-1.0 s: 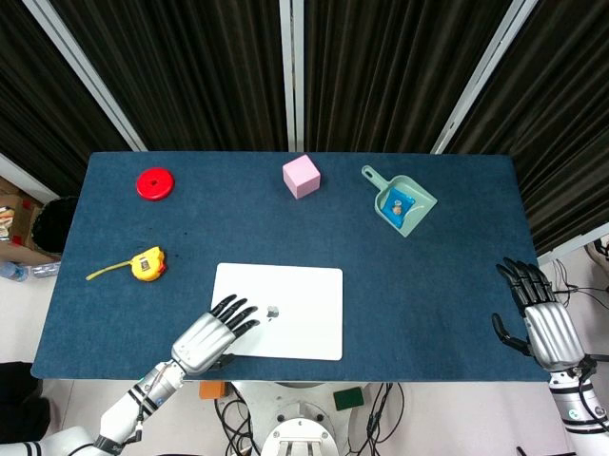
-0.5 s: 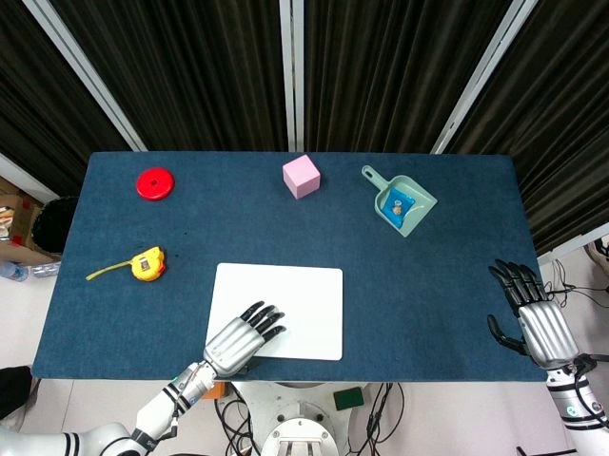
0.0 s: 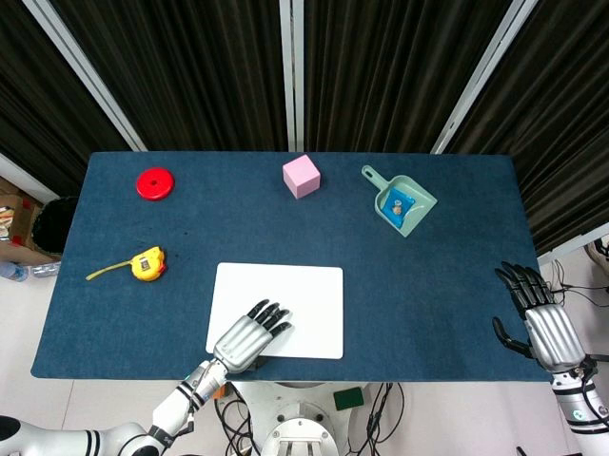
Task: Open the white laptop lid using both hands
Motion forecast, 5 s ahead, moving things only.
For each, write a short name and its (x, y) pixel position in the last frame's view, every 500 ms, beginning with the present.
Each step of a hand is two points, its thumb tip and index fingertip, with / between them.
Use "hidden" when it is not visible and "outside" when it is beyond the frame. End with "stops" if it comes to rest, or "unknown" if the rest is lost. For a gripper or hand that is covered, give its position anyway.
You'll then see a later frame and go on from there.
white laptop: (276, 311) (279, 307) (278, 299) (275, 283) (276, 271) (278, 268) (280, 263) (282, 252) (285, 245) (287, 232) (291, 220)
left robot hand: (266, 357)/(290, 325) (274, 354)/(295, 321) (278, 344)/(292, 308) (267, 323)/(277, 284) (266, 302)/(274, 264) (271, 296)/(279, 259) (272, 291)/(282, 254) (274, 270)/(284, 235) (272, 234)/(285, 194) (278, 195)/(287, 154) (273, 161)/(278, 118)
right robot hand: (495, 318)/(496, 270) (494, 317)/(494, 269) (495, 317)/(496, 269) (474, 324)/(469, 276) (407, 361)/(382, 326) (362, 361)/(331, 333) (342, 336)/(314, 308) (330, 328)/(305, 299) (327, 322)/(304, 293) (326, 316)/(304, 286) (326, 310)/(304, 280)

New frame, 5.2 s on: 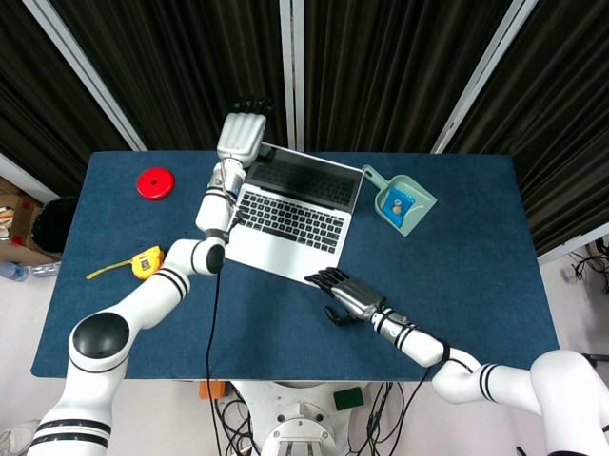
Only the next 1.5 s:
left robot hand: (268, 149)/(271, 105) (265, 148)/(268, 104) (223, 185)/(227, 145) (163, 231)/(165, 194)
right robot hand: (326, 308)/(304, 278) (329, 307)/(308, 273) (366, 304)/(347, 261) (415, 298)/(399, 252)

